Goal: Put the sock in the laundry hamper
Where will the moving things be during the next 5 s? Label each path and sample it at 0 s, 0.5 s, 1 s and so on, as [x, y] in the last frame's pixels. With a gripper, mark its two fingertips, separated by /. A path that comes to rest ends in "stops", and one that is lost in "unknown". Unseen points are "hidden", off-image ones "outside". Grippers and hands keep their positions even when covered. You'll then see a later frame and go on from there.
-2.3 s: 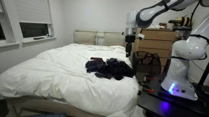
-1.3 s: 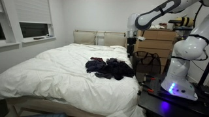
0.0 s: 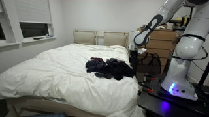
gripper: [135, 64]/[131, 66] [134, 66]/[131, 69] [134, 68]/[130, 70] [134, 69]/[130, 71] [132, 70]/[129, 72] [131, 71]/[130, 72] [130, 72]/[130, 72] [127, 66]/[127, 66] [130, 58]/[129, 58] [134, 63]/[131, 64] [134, 66]/[130, 68]

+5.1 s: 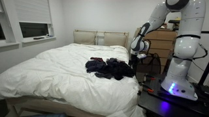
black sock: [131, 71] [131, 71] [131, 71] [131, 72] [131, 72] [131, 71] [131, 63] [133, 54] [137, 49] [143, 45] [147, 44]
gripper: [134, 67]/[130, 68] [133, 68]/[129, 70] [132, 70]/[128, 71] [133, 71]/[129, 73] [132, 72]/[130, 73] [131, 73]/[130, 73] [131, 66]/[130, 66] [133, 53]/[132, 53] [136, 48]/[136, 48] [143, 44]/[142, 44] [147, 43]/[146, 43]

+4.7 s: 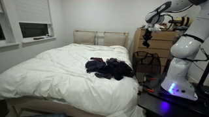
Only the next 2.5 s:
black sock: [146, 44] [148, 44] [145, 54] hidden hidden hidden
gripper: [145, 43]/[145, 43] [147, 43]/[146, 43] [147, 44]/[145, 44] [146, 45]/[140, 44] [142, 46]/[136, 45] [138, 49]/[133, 49]

